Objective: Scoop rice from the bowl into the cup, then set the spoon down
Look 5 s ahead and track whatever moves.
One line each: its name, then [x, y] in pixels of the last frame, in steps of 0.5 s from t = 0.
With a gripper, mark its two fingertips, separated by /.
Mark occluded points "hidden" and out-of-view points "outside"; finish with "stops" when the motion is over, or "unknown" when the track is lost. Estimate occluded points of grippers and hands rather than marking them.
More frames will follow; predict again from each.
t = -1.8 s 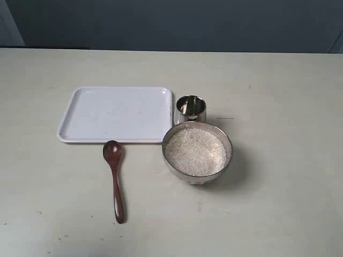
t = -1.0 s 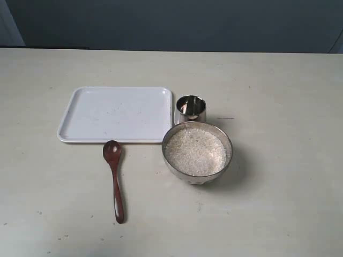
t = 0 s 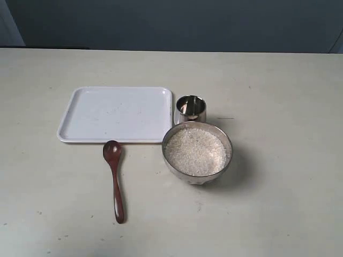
robot's right gripper: outside outside outside [304, 26]/[304, 26] [330, 126]/[330, 126] [166, 161]/[166, 160] [113, 163]/[113, 163] [106, 203]/[127, 190] [96, 205]/[118, 195] [104, 215]/[125, 206] [111, 220]/[121, 215]

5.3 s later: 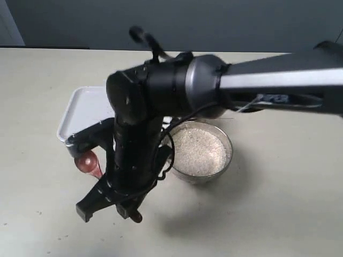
dark red wooden spoon: [108, 186] [132, 103] [192, 80] [228, 103] [228, 122] [225, 137] [213, 134] [239, 87] [239, 104] [233, 136] hidden
robot's right gripper: [117, 220]/[127, 212] [140, 136]/[148, 127] [215, 104]/[223, 97] [269, 168]/[276, 160] [261, 164]/[270, 157] [239, 175]/[249, 169] [232, 180]/[238, 170] [289, 102]/[291, 89] [279, 114]/[276, 102] [272, 129]/[269, 118] [270, 137]/[266, 127]

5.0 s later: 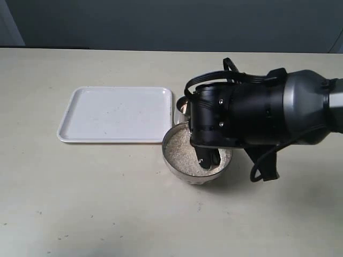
dark red wooden spoon: hidden hidden [224, 154] [219, 152] [218, 152] [223, 158] [224, 160] [222, 159] [220, 158] [218, 148] [221, 129]
robot's right gripper: [270, 137]/[266, 127] [268, 146]/[265, 135] [264, 151]/[261, 140] [260, 169]/[258, 158] [246, 164]/[245, 153] [258, 174]/[258, 163] [252, 182]/[253, 172] [247, 186]/[250, 176] [250, 182]/[253, 172] [241, 176]/[246, 167] [245, 159]/[250, 152]

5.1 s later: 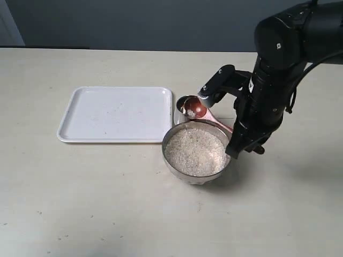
dark red wooden spoon: [222, 125] [225, 113] [227, 102] [226, 96] [225, 91] [221, 85] [182, 76] [128, 81] [110, 98] [113, 108] [115, 113]
robot's right gripper: [244, 152]/[250, 145] [235, 126]/[240, 119] [252, 124]/[256, 117] [253, 115]/[257, 107] [253, 106]/[255, 97] [253, 107]/[256, 98] [209, 94]/[213, 86] [140, 99]/[144, 91] [133, 121]/[137, 114] [137, 129]/[140, 122] [138, 135]/[141, 128]

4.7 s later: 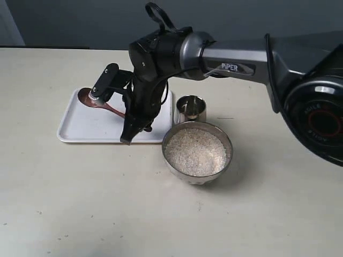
dark red wooden spoon: [114, 110] [115, 115] [119, 114] [123, 112] stops
robot's right gripper: [137, 131]/[141, 124] [137, 135]/[141, 128] [138, 136]/[142, 130] [133, 137]/[144, 120] [185, 36]/[185, 36] outside outside outside outside outside outside

